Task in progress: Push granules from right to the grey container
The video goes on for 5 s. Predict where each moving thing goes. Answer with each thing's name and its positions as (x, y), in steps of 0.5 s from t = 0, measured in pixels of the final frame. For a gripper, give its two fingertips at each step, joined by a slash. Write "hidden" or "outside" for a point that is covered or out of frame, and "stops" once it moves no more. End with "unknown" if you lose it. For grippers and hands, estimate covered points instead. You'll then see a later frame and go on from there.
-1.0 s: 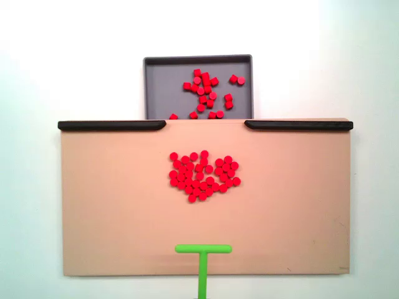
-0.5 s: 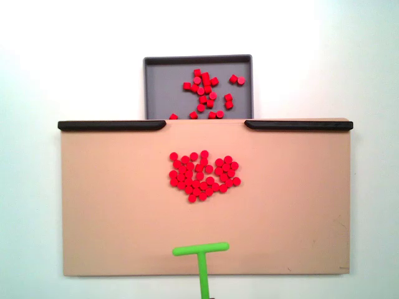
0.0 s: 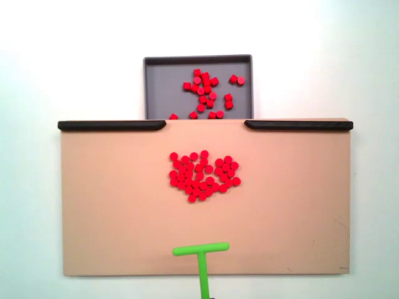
green T-shaped pusher: (202, 267) (202, 267) (202, 267) (209, 271) (234, 280) (289, 268) (299, 227) (288, 208) (285, 199) (283, 186) (275, 181)
black robot gripper: outside outside outside outside outside (322, 284)/(332, 269) (325, 250)/(334, 226) (314, 229)/(322, 207) (310, 219)/(319, 198) (309, 206)/(317, 184) (302, 200)/(310, 178)

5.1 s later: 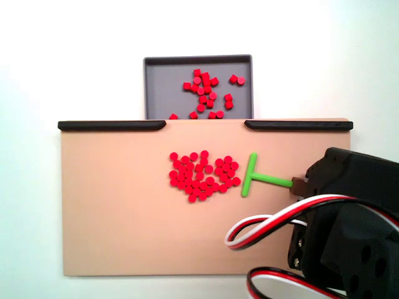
green T-shaped pusher: (274, 181) (265, 179) (255, 172) (245, 162) (238, 154) (231, 147) (229, 140) (221, 141) (208, 223) (202, 259) (200, 261)
pile of red granules: (203, 175) (202, 175) (200, 173) (197, 171) (196, 168) (195, 166) (194, 165) (193, 170) stops
black robot gripper: (300, 199)/(308, 178) (291, 197)/(298, 175) (279, 193)/(287, 172) (266, 188)/(277, 169) (255, 184)/(269, 168) (245, 179)/(262, 167) (236, 172)/(255, 163) (218, 177)/(239, 173) (196, 263)/(224, 262) (188, 298)/(217, 298) (187, 298)/(215, 298)

